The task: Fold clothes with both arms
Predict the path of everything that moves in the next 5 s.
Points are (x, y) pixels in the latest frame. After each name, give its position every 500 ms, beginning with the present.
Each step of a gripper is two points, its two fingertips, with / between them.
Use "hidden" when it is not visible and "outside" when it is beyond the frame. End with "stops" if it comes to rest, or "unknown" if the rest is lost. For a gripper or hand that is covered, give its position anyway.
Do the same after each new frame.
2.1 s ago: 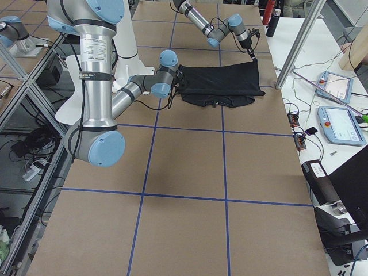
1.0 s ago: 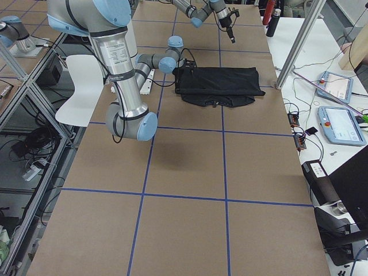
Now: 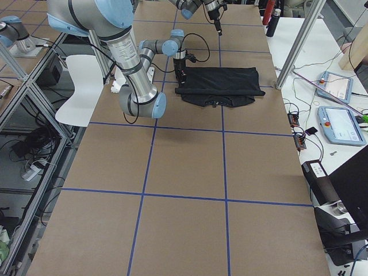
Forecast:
robot's right gripper: (180, 84)/(182, 87) (177, 86)/(180, 88) (177, 87)/(179, 89) (177, 88)/(179, 90) (178, 90)/(178, 90) (180, 91)/(180, 91) (175, 100)/(175, 100) (174, 100)/(174, 100) (173, 97)/(177, 101) (179, 95)/(183, 100) (184, 98)/(188, 103)

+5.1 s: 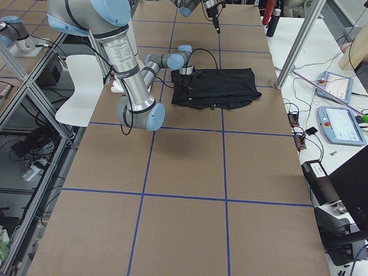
robot's left gripper: (219, 31)/(219, 34) (219, 31)/(219, 34) (219, 31)/(219, 33) (216, 29)/(216, 32) (216, 28)/(215, 31) (215, 28)/(215, 31) (215, 28)/(215, 30) (216, 27)/(215, 29) (216, 26)/(216, 27) (216, 25)/(216, 26) (218, 23)/(217, 24)
robot's right gripper: (185, 98)/(190, 103) (192, 103)/(198, 108) (195, 101)/(201, 107) (201, 92)/(206, 98) (200, 94)/(205, 100) (200, 100)/(205, 106) (202, 108)/(209, 114) (208, 97)/(214, 103) (221, 98)/(226, 104) (230, 103)/(235, 109) (233, 101)/(238, 108)

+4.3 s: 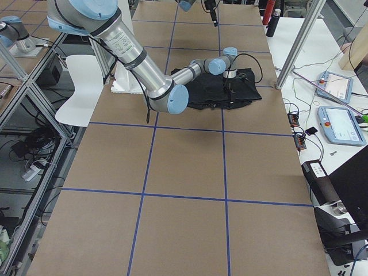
robot's left gripper: (216, 25)/(216, 27) (216, 24)/(216, 25) (221, 20)/(220, 21) (230, 8)/(228, 9) (230, 3)/(229, 3) outside (227, 1)/(226, 1) (224, 6)/(223, 6) (222, 9)/(221, 8) (217, 12)/(216, 11) (217, 12)/(216, 11)
robot's right gripper: (226, 101)/(231, 107) (232, 104)/(237, 110) (235, 98)/(238, 107) (233, 96)/(236, 106) (225, 92)/(225, 102) (217, 90)/(213, 100) (214, 92)/(208, 103) (210, 91)/(200, 101) (199, 89)/(188, 97) (190, 87)/(179, 95) (189, 94)/(178, 101)

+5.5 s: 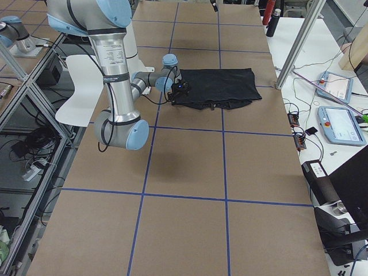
robot's left gripper: (216, 12)/(216, 11) (216, 12)/(216, 11) (216, 12)/(215, 11) (216, 12)/(215, 11) (216, 12)/(215, 11) (214, 13)/(215, 10) (203, 26)/(207, 22) (178, 48)/(184, 46) (170, 65)/(176, 64) (166, 70)/(172, 71) (165, 72)/(169, 72)
robot's right gripper: (187, 96)/(176, 103) (184, 97)/(174, 104) (183, 99)/(175, 105) (180, 100)/(178, 102) (179, 98)/(178, 98) (177, 97)/(177, 97) (175, 97)/(175, 97) (171, 96)/(171, 97) stops

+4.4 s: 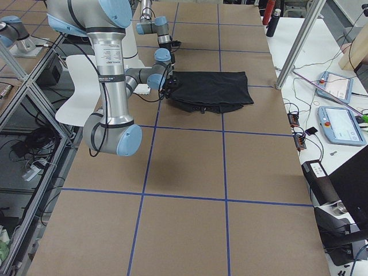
robot's left gripper: (167, 70)/(173, 70) (165, 72)/(169, 72) (165, 72)/(168, 73) (165, 73)/(167, 73) (166, 72)/(166, 72) (165, 68)/(165, 68) (164, 71)/(167, 71) (163, 72)/(167, 73) stops

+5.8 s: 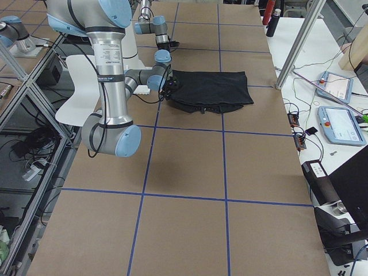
black T-shirt: (209, 91) (205, 91) (198, 90) (189, 89) (182, 88) (178, 86) (175, 85) (179, 85) (183, 86) (185, 88) (187, 90)
robot's left gripper: (168, 72)/(168, 72) (167, 64)/(167, 64) (164, 55)/(164, 55) (160, 47)/(160, 47) (151, 41)/(151, 41) (147, 35)/(147, 35) (151, 30)/(151, 30) (166, 37)/(166, 37) (185, 46)/(185, 46) (204, 55)/(204, 55) (224, 58)/(229, 57)
robot's right gripper: (170, 97)/(169, 97) (168, 93)/(168, 94) (161, 86)/(161, 86) (152, 79)/(151, 79) (144, 73)/(144, 73) (140, 68)/(139, 68) (146, 66)/(146, 66) (169, 71)/(169, 71) (183, 79)/(183, 79) (194, 90)/(194, 90) (221, 96)/(213, 102)

